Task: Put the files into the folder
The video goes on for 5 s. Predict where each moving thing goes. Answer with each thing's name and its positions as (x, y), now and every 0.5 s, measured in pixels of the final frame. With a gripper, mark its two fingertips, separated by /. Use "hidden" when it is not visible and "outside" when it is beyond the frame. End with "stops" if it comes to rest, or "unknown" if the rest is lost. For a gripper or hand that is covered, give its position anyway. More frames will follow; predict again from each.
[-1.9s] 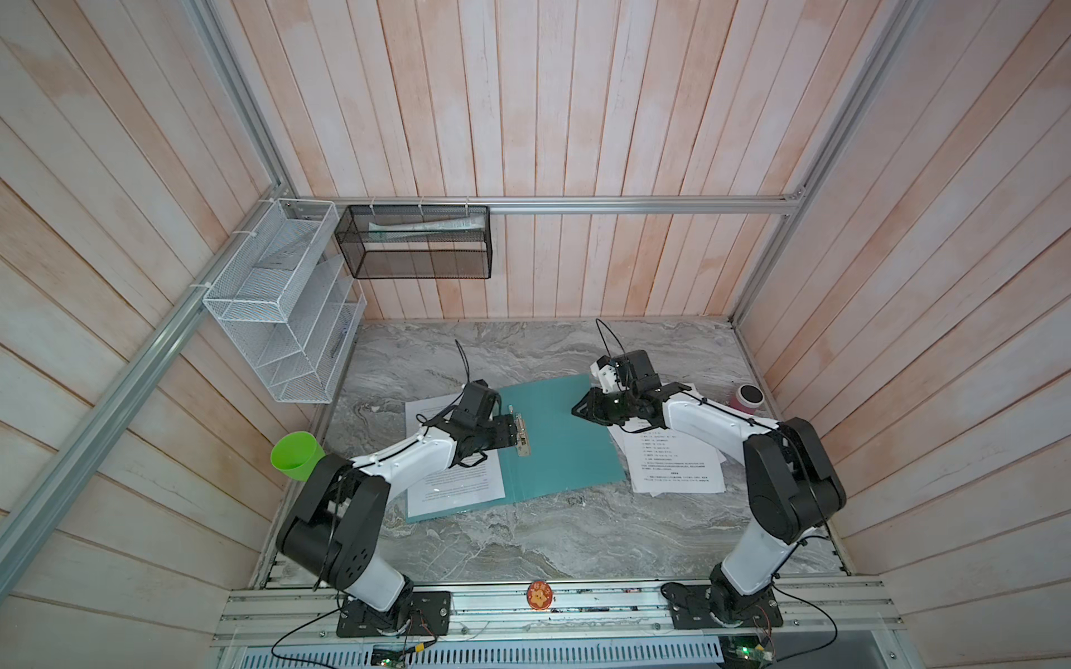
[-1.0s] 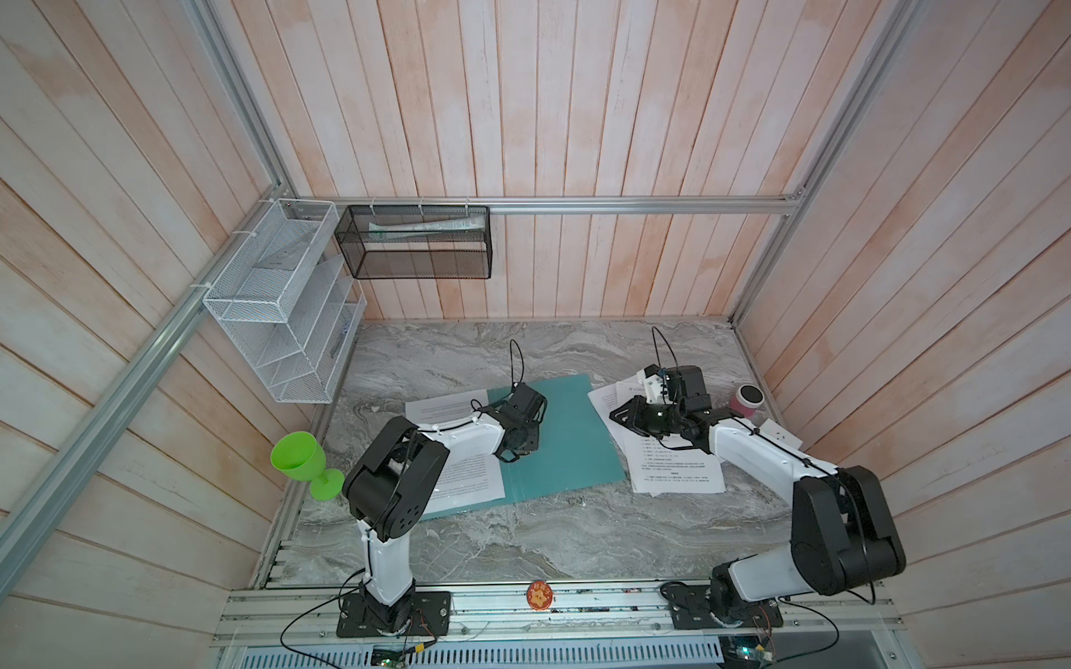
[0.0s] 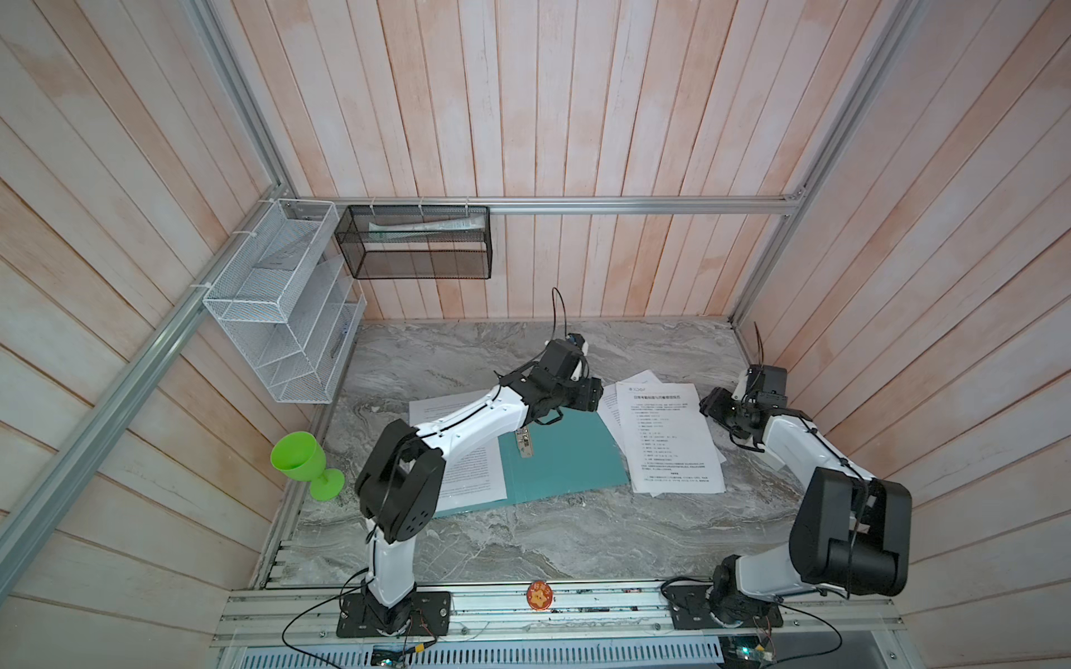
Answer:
white document with bold heading: (669, 437) (669, 437) (667, 436) (662, 435) (658, 434) (655, 426) (656, 398) (617, 406) (577, 415) (556, 423) (562, 430)
robot's left gripper: (573, 386)/(602, 391) (605, 403)/(628, 407) (608, 415)/(629, 417) (608, 415)/(627, 416) (604, 413)/(622, 414) (595, 409)/(612, 408) (584, 355)/(601, 354) (512, 386)/(532, 381) (483, 415)/(504, 408) stops
robot's right gripper: (703, 403)/(723, 416) (704, 414)/(717, 426) (698, 415)/(707, 425) (690, 415)/(696, 424) (680, 421)/(685, 428) (674, 418)/(674, 418) (679, 383)/(679, 384) (607, 367)/(607, 367) (572, 393)/(572, 393) (580, 410)/(580, 410) (588, 420)/(588, 420)

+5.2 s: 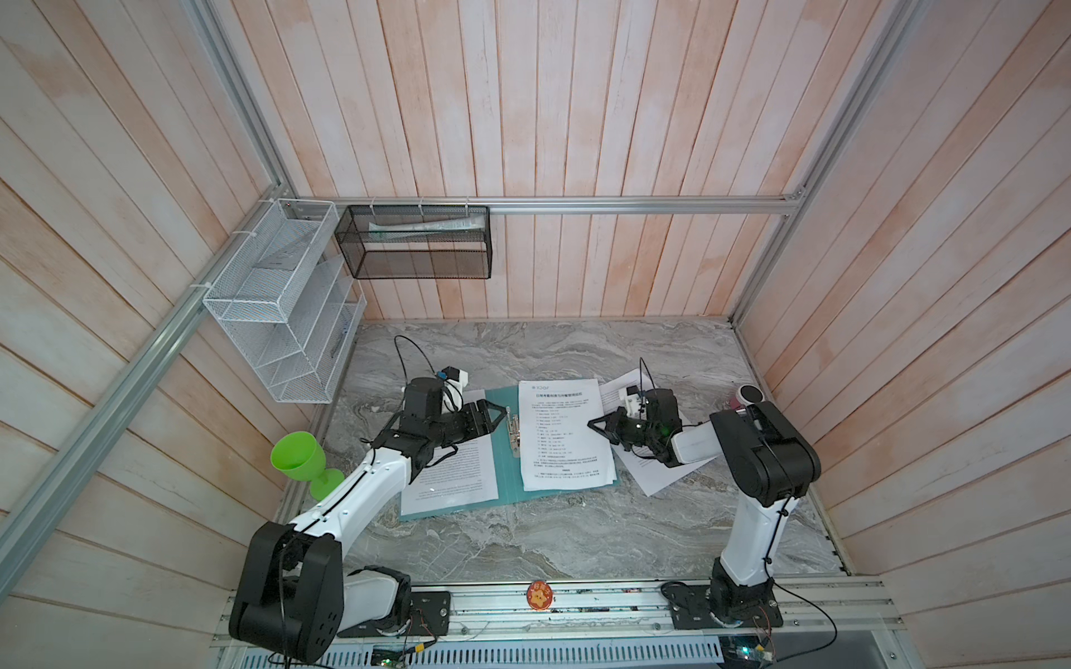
robot's left gripper: (485, 419)/(505, 412) (485, 422)/(505, 414) (486, 423)/(507, 416) (487, 425)/(507, 418) (488, 426)/(508, 418) (490, 427)/(510, 419) (491, 427)/(512, 420) (494, 429)/(516, 423) (570, 403)/(595, 403) (603, 403)/(626, 404) (606, 412)/(628, 412)
robot's right gripper: (589, 424)/(589, 424) (591, 427)/(591, 428) (587, 421)/(587, 421) (581, 423)/(581, 423) (581, 415)/(581, 416) (581, 423)/(582, 423) (576, 420)/(581, 422) (595, 410)/(612, 412) (684, 414)/(714, 425) (700, 429)/(734, 446) (699, 432)/(731, 449)

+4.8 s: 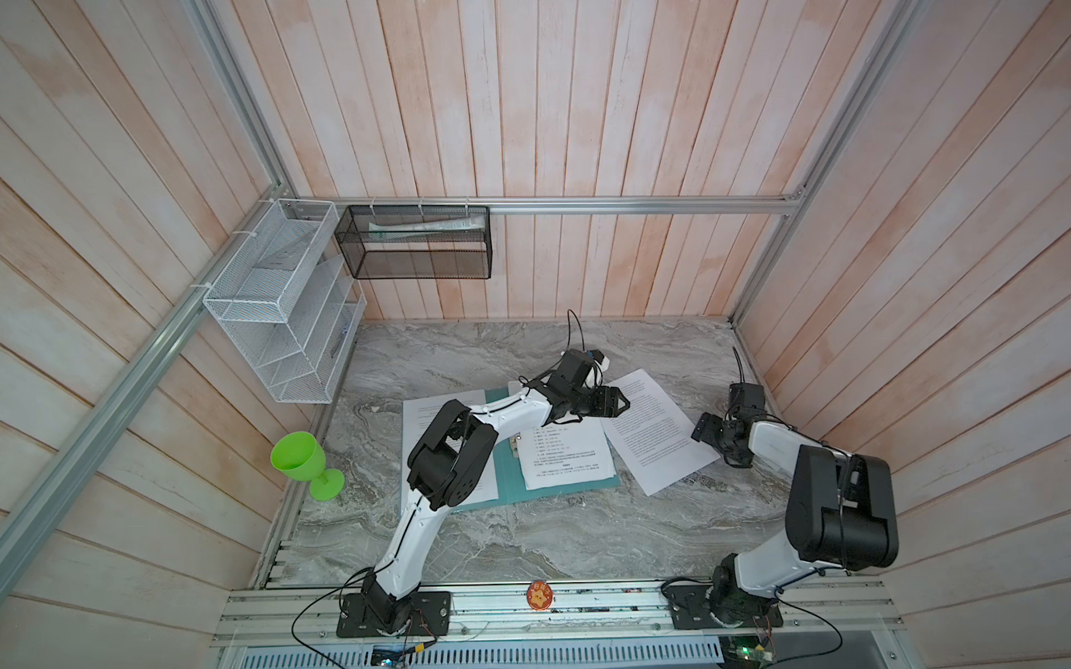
white sheet with printed paragraphs: (648, 430) (648, 430) (644, 428) (636, 425) (636, 415) (638, 421) (634, 421) (646, 414) (648, 391) (610, 370) (580, 381)
robot's left gripper: (607, 404)/(630, 405) (607, 417)/(628, 417) (608, 417)/(629, 417) (606, 413)/(625, 413) (605, 413)/(623, 413) (604, 413)/(621, 413) (600, 411)/(617, 411) (600, 404)/(617, 402) (583, 370)/(599, 367) (512, 394)/(529, 388) (486, 406)/(505, 399)
robot's right gripper: (700, 433)/(733, 450) (689, 421)/(716, 435) (668, 412)/(685, 423) (650, 425)/(662, 436) (651, 411)/(661, 423) (654, 412)/(662, 421) (661, 420)/(662, 421) (678, 399)/(678, 399) (673, 372)/(673, 372) (613, 342)/(613, 342) (618, 390)/(618, 391)

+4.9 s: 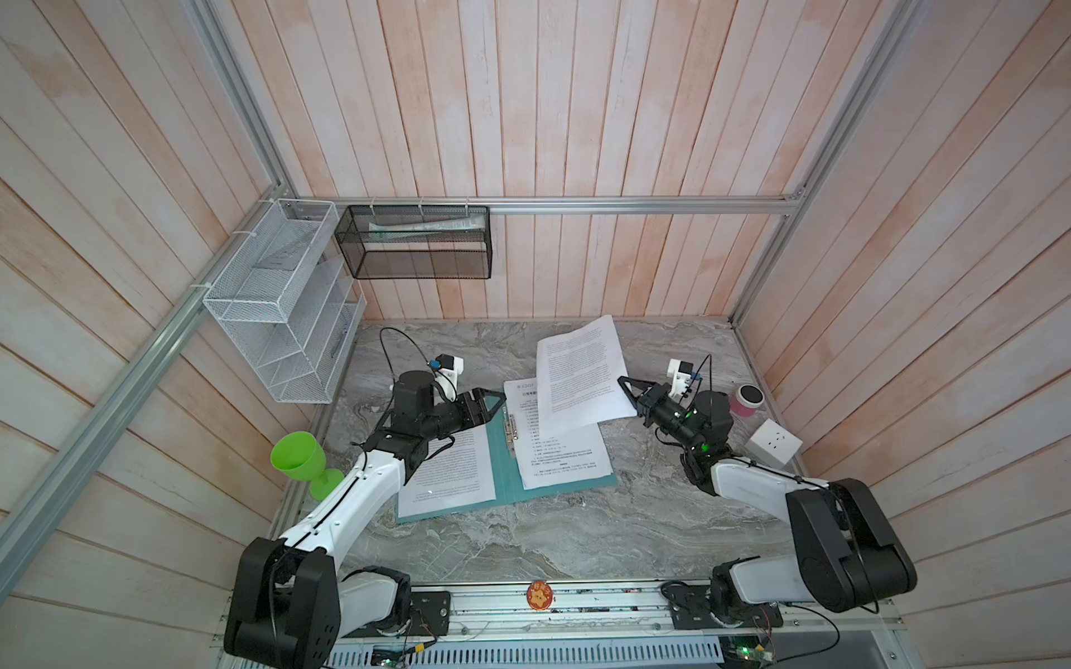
white sheet with printed paragraphs: (582, 376) (573, 401) (565, 419) (563, 425) (566, 427) (563, 427) stops
robot's left gripper: (486, 404)/(505, 397) (487, 414)/(505, 407) (486, 420)/(504, 412) (487, 422)/(505, 415) (488, 424)/(507, 417) (489, 425)/(507, 417) (489, 424)/(507, 417) (489, 425)/(508, 418) (489, 425)/(508, 418) (489, 425)/(507, 418) (475, 418)/(504, 410)
robot's right gripper: (620, 379)/(620, 379) (606, 418)/(606, 418) (592, 429)/(592, 429) (595, 436)/(595, 436) (601, 445)/(602, 445) (597, 432)/(597, 432) (597, 440)/(597, 440) (594, 442)/(594, 442) (589, 439)/(594, 439) (591, 431)/(607, 432) (585, 418)/(612, 410)

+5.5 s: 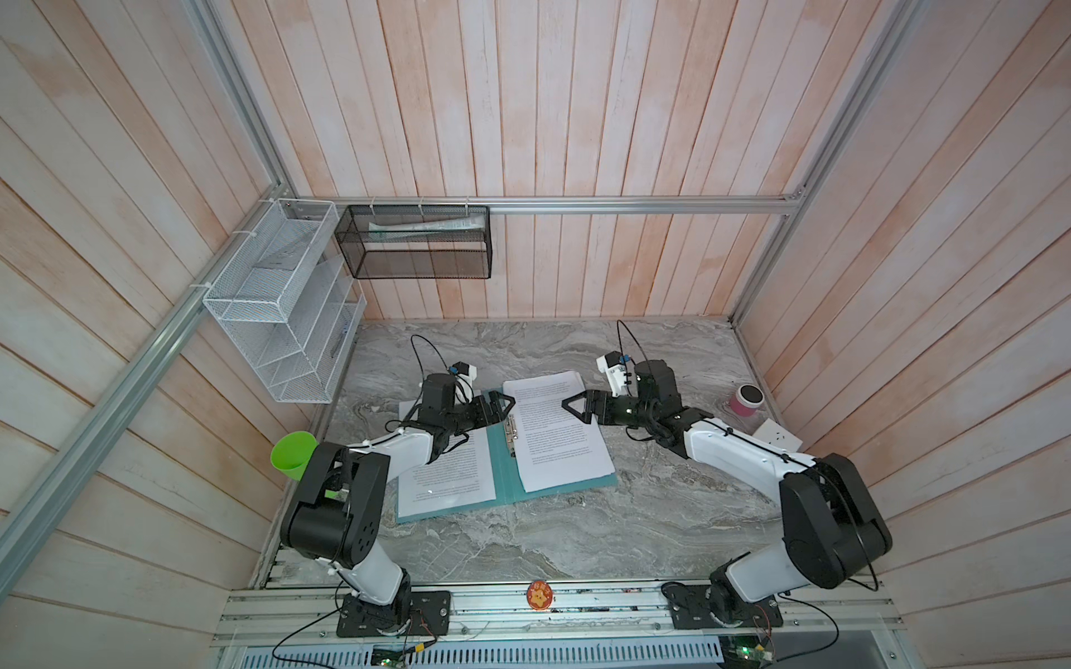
robot's left gripper: (488, 410)/(514, 401) (500, 410)/(522, 401) (505, 410)/(525, 401) (507, 411)/(526, 402) (508, 407)/(526, 399) (513, 405)/(531, 398) (516, 420)/(535, 414) (491, 408)/(513, 404) (477, 455)/(498, 447) (472, 462)/(492, 452) (472, 464)/(491, 454)
robot's right gripper: (563, 403)/(584, 405) (562, 406)/(582, 409) (565, 404)/(584, 407) (564, 405)/(583, 408) (564, 406)/(583, 409) (564, 407)/(583, 411) (565, 410)/(582, 413) (541, 415)/(546, 418) (512, 426)/(517, 431) (508, 429)/(512, 434) (507, 434)/(510, 438)

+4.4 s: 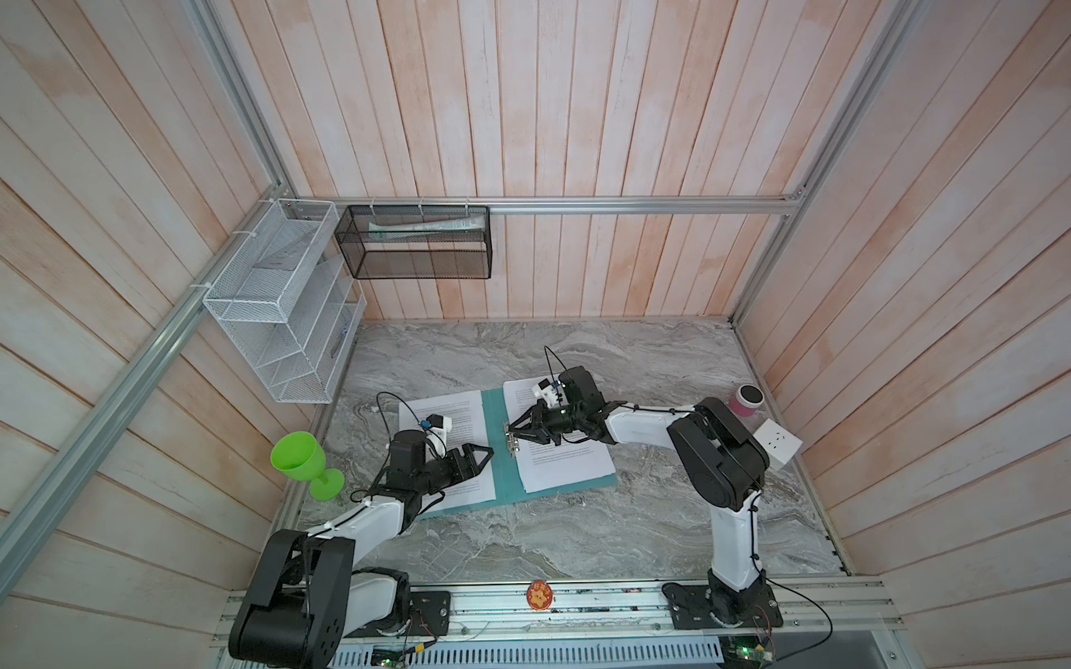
teal folder with metal clip: (500, 445) (500, 445) (499, 444) (501, 444) (505, 445) (505, 445) (505, 443) (510, 443) (529, 441) (541, 440) (544, 441)
white sheet with printed paragraphs: (445, 452) (445, 452) (443, 453) (444, 452) (448, 449) (449, 448) (449, 445) (454, 443) (474, 441) (486, 440) (490, 441)
white document with bold heading: (556, 430) (556, 430) (554, 427) (556, 427) (562, 433) (562, 433) (561, 435) (566, 433) (586, 432) (598, 432) (601, 432)
white sheet with printed paragraphs: (556, 430) (556, 430) (554, 427) (556, 427) (562, 433) (562, 433) (561, 435) (566, 433) (586, 432) (598, 432) (601, 432)
robot's right gripper: (509, 429)/(513, 434) (506, 433)/(510, 437) (506, 438)/(507, 439) (509, 445)/(510, 445) (516, 454)/(516, 454) (517, 456)/(517, 456) (513, 455)/(513, 456) (518, 454)/(519, 454) (547, 451)/(547, 451) (552, 452)/(553, 453) (555, 433)/(562, 435)

